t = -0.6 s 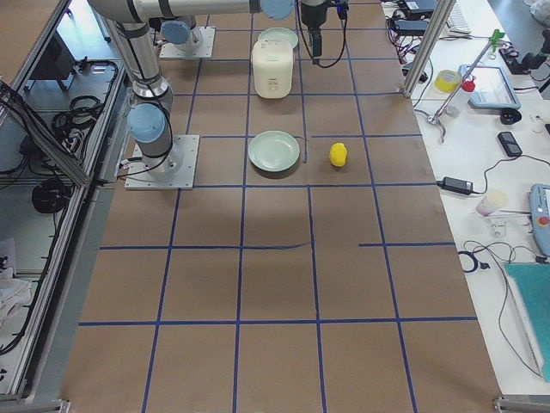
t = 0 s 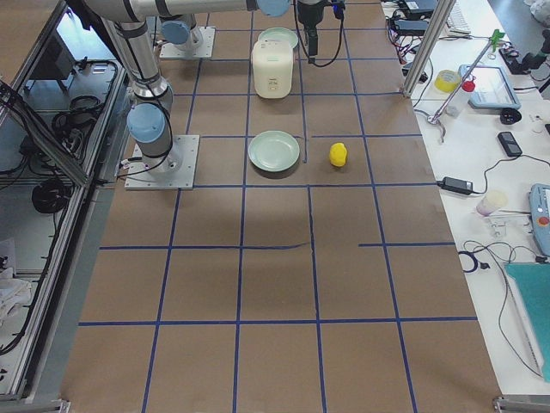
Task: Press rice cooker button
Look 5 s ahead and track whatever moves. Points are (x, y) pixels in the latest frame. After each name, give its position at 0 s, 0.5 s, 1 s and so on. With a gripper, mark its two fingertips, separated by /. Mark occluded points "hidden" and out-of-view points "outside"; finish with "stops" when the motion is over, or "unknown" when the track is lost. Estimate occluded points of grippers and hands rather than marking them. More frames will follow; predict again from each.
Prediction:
cream rice cooker lid: (272, 52) (272, 52) (272, 52) (272, 52) (272, 52) (272, 52) (272, 52) (272, 52) (272, 52) (272, 42) (272, 32)
black robot gripper: (312, 63)/(312, 61) (311, 62)/(311, 60) (311, 61)/(311, 59) (305, 59)/(305, 57) (293, 56)/(293, 54) (282, 52)/(282, 51) (279, 56)/(279, 54) (277, 59)/(277, 57) (276, 61)/(276, 59) (286, 59)/(286, 57) (297, 57)/(297, 55)

